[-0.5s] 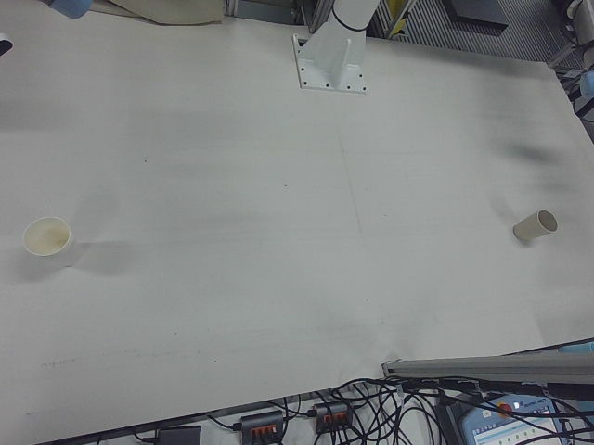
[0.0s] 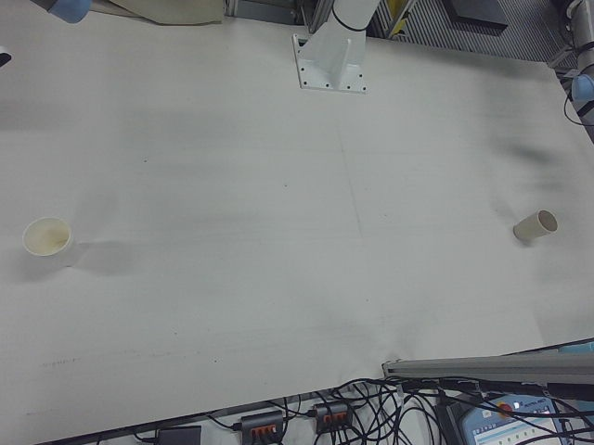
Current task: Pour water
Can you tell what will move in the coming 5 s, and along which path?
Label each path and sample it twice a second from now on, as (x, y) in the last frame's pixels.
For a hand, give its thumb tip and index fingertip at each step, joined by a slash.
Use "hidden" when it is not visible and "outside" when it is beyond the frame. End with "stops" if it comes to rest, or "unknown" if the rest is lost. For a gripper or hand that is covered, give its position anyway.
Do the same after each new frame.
left robot hand: (10, 57)/(0, 109) (14, 70)/(0, 123) (18, 82)/(0, 137) (21, 88)/(0, 144) (21, 89)/(0, 145) (21, 90)/(0, 145) (25, 134)/(0, 192) (31, 187)/(0, 248) (51, 206)/(29, 262) (74, 217)/(65, 266) (86, 214)/(74, 256)
right robot hand: outside outside (525, 197)/(567, 259) (523, 199)/(560, 253) (519, 201)/(547, 243) (514, 203)/(533, 233) (516, 211)/(531, 233) (518, 220)/(532, 236) (520, 221)/(533, 236) stops

